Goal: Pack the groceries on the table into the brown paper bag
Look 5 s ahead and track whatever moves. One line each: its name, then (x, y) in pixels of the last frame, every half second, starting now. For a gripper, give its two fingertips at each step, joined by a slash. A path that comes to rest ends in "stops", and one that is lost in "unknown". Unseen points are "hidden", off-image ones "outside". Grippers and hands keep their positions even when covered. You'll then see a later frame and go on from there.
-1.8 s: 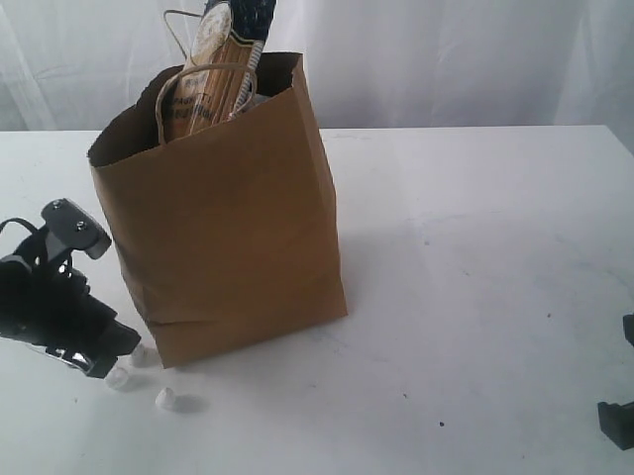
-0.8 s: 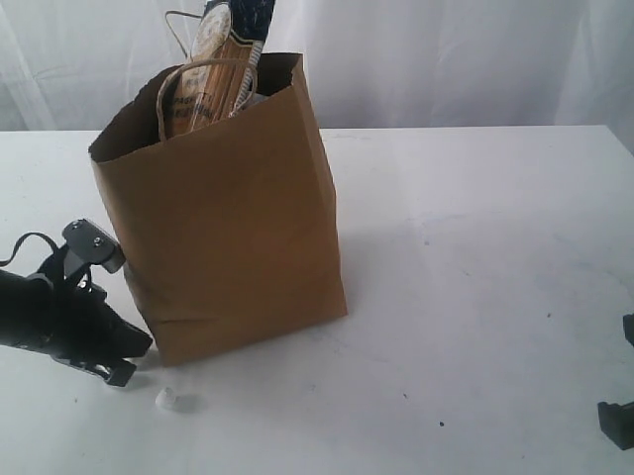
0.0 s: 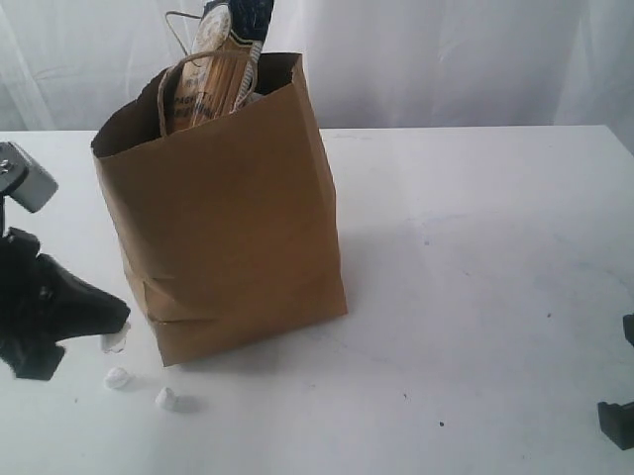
small white lump: (114, 337) (77, 230) (157, 126) (199, 70) hidden hidden hidden hidden hidden hidden hidden
robot's left gripper: (123, 308)/(127, 311) outside outside (183, 30)/(214, 26) outside outside outside outside outside (66, 334)/(69, 335) (75, 333)/(105, 351)

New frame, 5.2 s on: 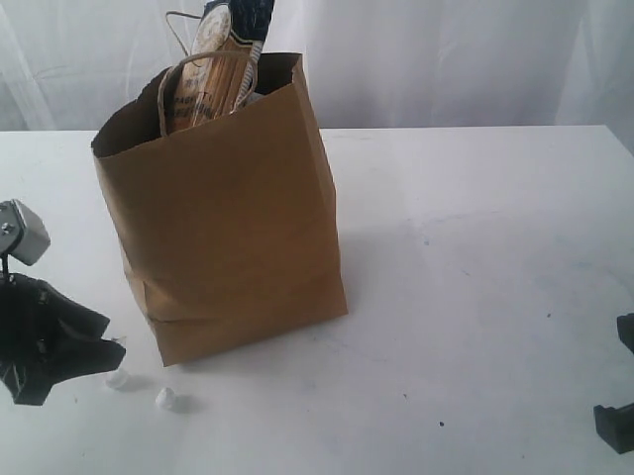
small white lump: (117, 378) (117, 378) (117, 378) (117, 373) (117, 342) hidden (160, 56) hidden hidden hidden hidden
robot's left gripper: (98, 330)/(123, 355) (94, 371)/(110, 397) (100, 363)/(119, 384) (109, 371)/(117, 379) (111, 344)/(116, 349) (46, 18)/(53, 19) (134, 30)/(138, 30) (174, 97)/(196, 113) outside outside outside

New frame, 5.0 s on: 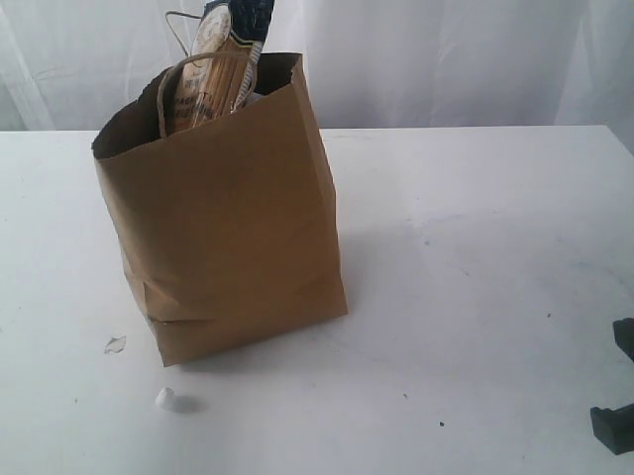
small white lump: (166, 399) (166, 399) (166, 399) (166, 399) (166, 399) (166, 399) (166, 399) hidden hidden (157, 209) hidden
robot's left gripper: outside outside outside (31, 266)/(34, 266) (91, 354)/(97, 361) (129, 383)/(147, 433) (160, 376)/(175, 421) (173, 384)/(183, 417) (188, 375)/(191, 389) (162, 211)/(167, 225) outside
robot's right gripper: (621, 337)/(621, 337) (619, 339)/(619, 339) (619, 340)/(619, 340) (614, 349)/(614, 349) stops

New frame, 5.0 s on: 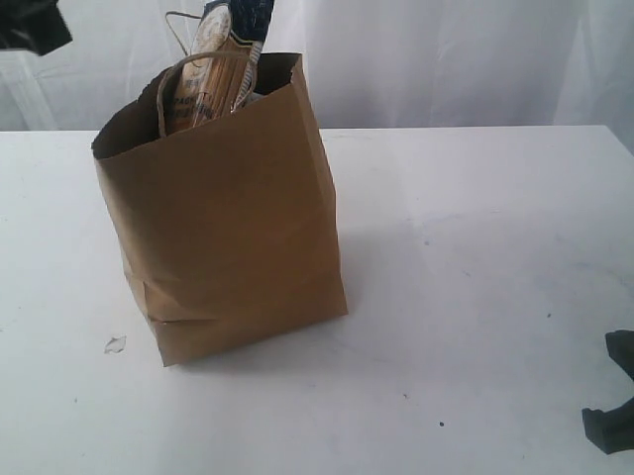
robot's left gripper: outside (210, 26)/(222, 32) (189, 25)/(222, 43) outside outside outside outside outside outside stops
robot's right gripper: (614, 349)/(614, 349) (614, 349)/(614, 349) (614, 349)/(614, 349) (614, 349)/(614, 349) (614, 349)/(614, 349) (613, 351)/(613, 351) (612, 351)/(613, 351) (612, 351)/(613, 351) (612, 351)/(613, 351) (608, 349)/(609, 349) outside

